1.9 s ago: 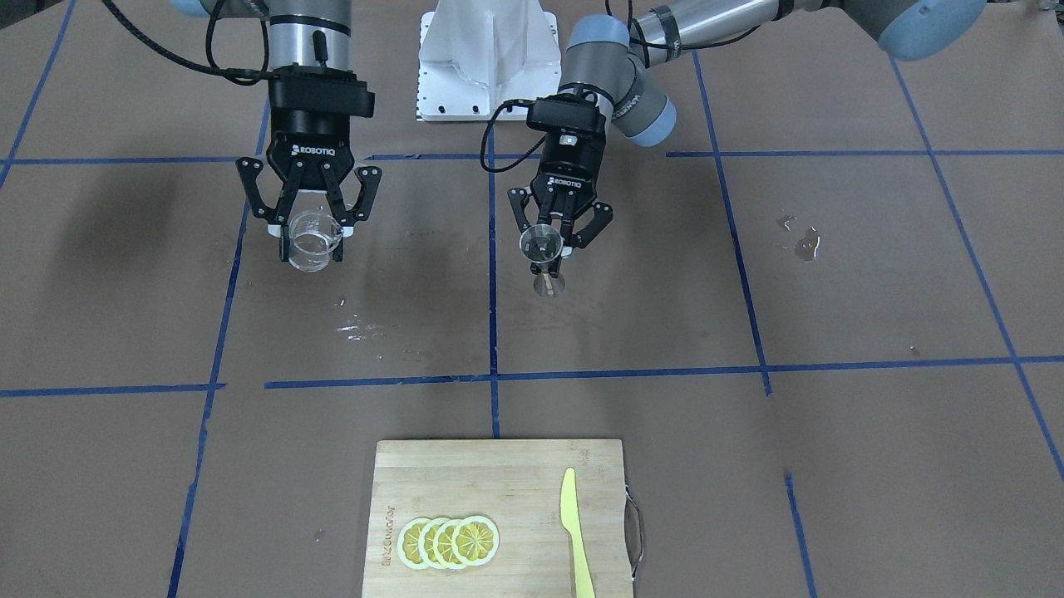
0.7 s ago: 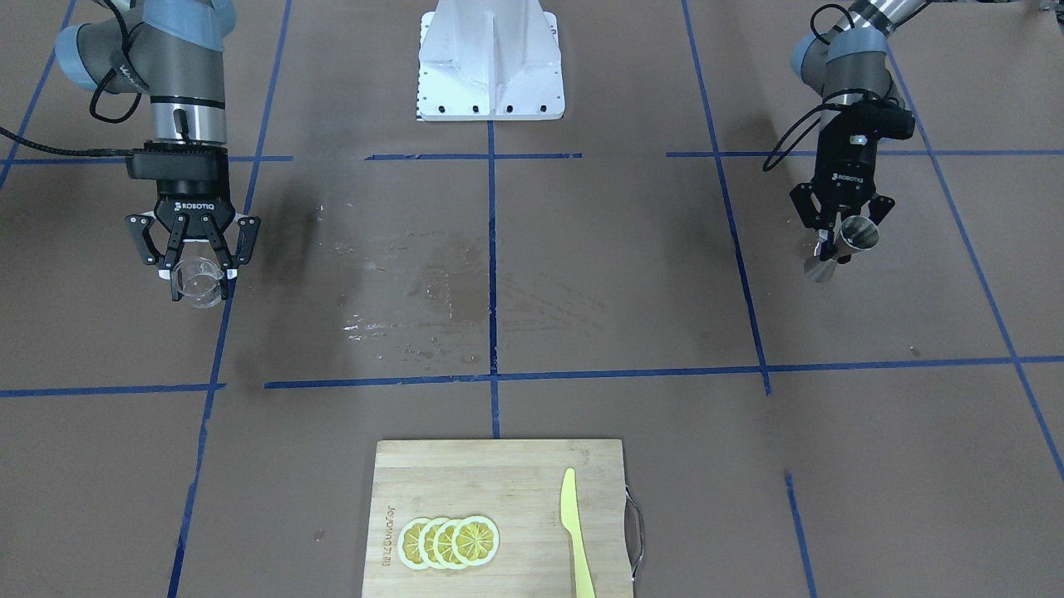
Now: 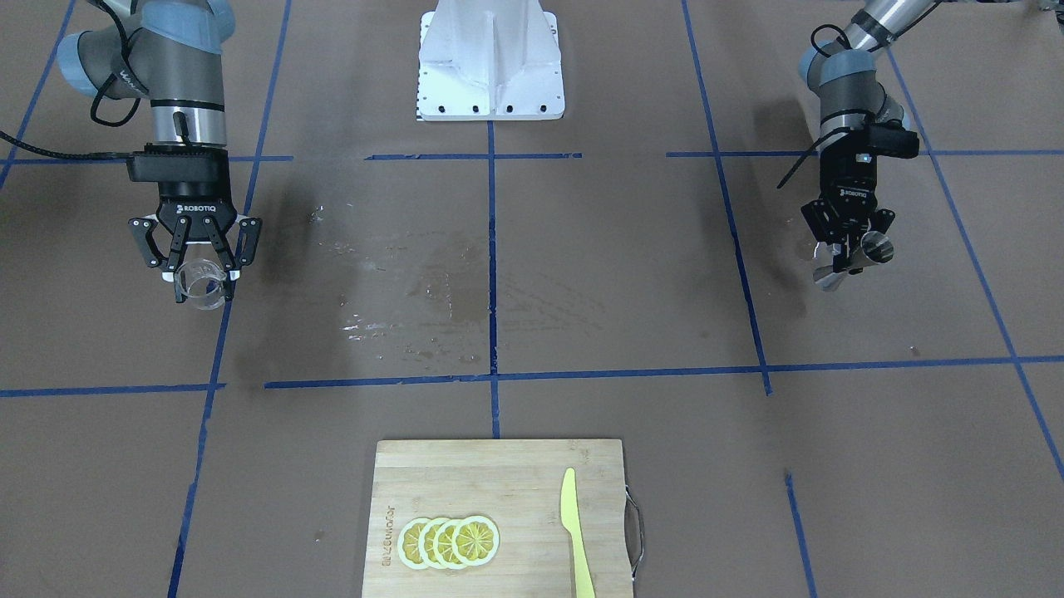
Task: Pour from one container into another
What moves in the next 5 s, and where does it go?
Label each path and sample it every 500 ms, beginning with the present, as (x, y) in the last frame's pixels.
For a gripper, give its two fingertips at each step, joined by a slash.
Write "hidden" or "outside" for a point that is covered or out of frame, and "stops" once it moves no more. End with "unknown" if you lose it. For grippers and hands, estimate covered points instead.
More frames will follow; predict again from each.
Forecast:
steel jigger: (853, 262) (843, 261) (833, 260) (826, 259) (822, 254) stops
robot's left gripper: (856, 274)/(843, 272) (835, 274)/(823, 273) (830, 272)/(817, 271) (826, 272)/(813, 270) (822, 271)/(810, 269) (823, 270)/(806, 268) (841, 264)/(789, 257) (831, 255)/(778, 244) (849, 223)/(796, 209) (920, 217)/(864, 201) (1019, 227)/(955, 211)

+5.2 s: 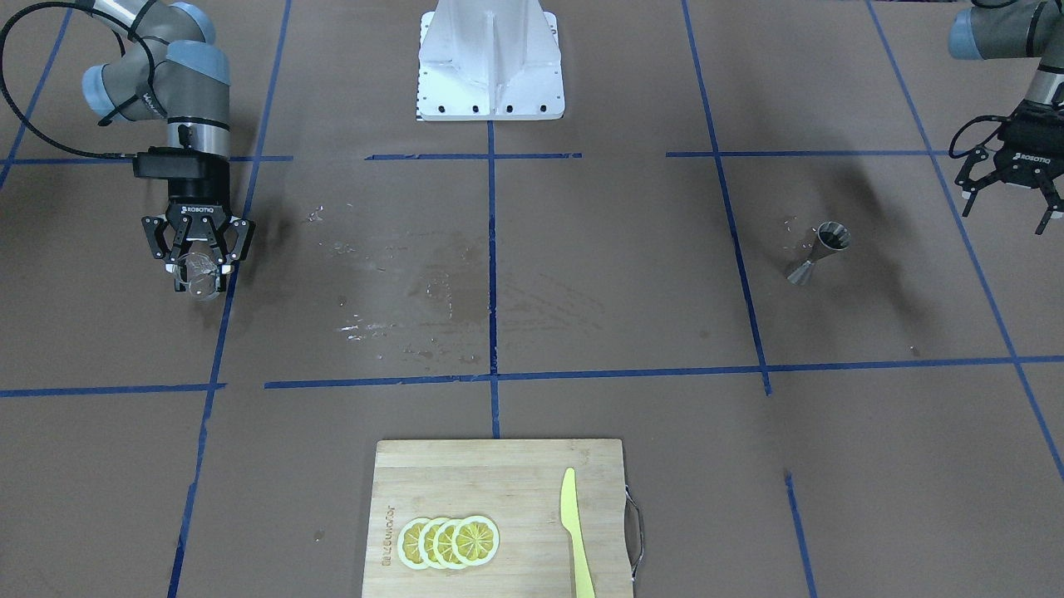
robot's left gripper: (1035, 234)/(968, 217) (1038, 236)/(971, 220) (1038, 236)/(970, 220) (1040, 235)/(972, 219) (1061, 227)/(993, 209) outside/(1035, 231) outside outside outside outside outside
robot's right gripper: (221, 292)/(186, 292) (223, 291)/(188, 290) (237, 275)/(177, 274) (229, 233)/(169, 236) (194, 196)/(132, 201) (86, 223)/(17, 230) outside outside outside outside outside

